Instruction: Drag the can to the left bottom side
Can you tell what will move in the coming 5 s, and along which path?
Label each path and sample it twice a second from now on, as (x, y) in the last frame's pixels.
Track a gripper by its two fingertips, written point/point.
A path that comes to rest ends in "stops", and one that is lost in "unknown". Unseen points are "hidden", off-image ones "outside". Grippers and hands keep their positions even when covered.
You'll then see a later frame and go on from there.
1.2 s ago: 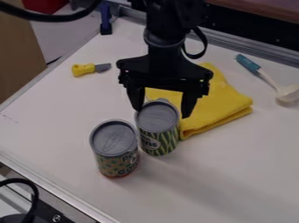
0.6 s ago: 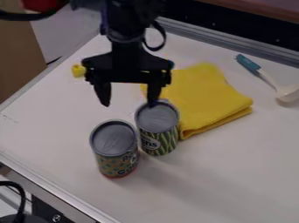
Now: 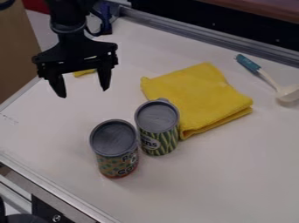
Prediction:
peas and carrots can: (115, 149) (115, 149) (115, 149) (118, 154) (121, 159) (131, 165) (147, 171) (167, 175) (194, 175) (219, 180) (231, 178)
black robot gripper: (63, 97)/(105, 90) (56, 106)/(93, 94) (63, 123)/(98, 108) (73, 138)/(107, 120) (84, 153)/(117, 131) (99, 166)/(129, 141) (116, 175)/(143, 147) (137, 182)/(158, 150) (163, 184)/(178, 151) (188, 191)/(201, 156) (194, 180)/(207, 148)

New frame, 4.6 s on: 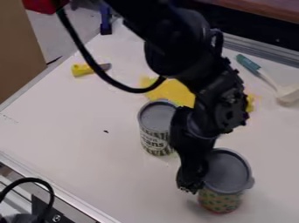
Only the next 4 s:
peas and carrots can: (224, 181) (233, 177) (241, 173) (245, 171) stops
black robot gripper: (193, 192)/(206, 157) (195, 177)/(207, 145) (196, 162)/(208, 133) (188, 139)/(208, 113) (173, 107)/(204, 88) (160, 88)/(196, 78) (155, 82)/(190, 76) stops

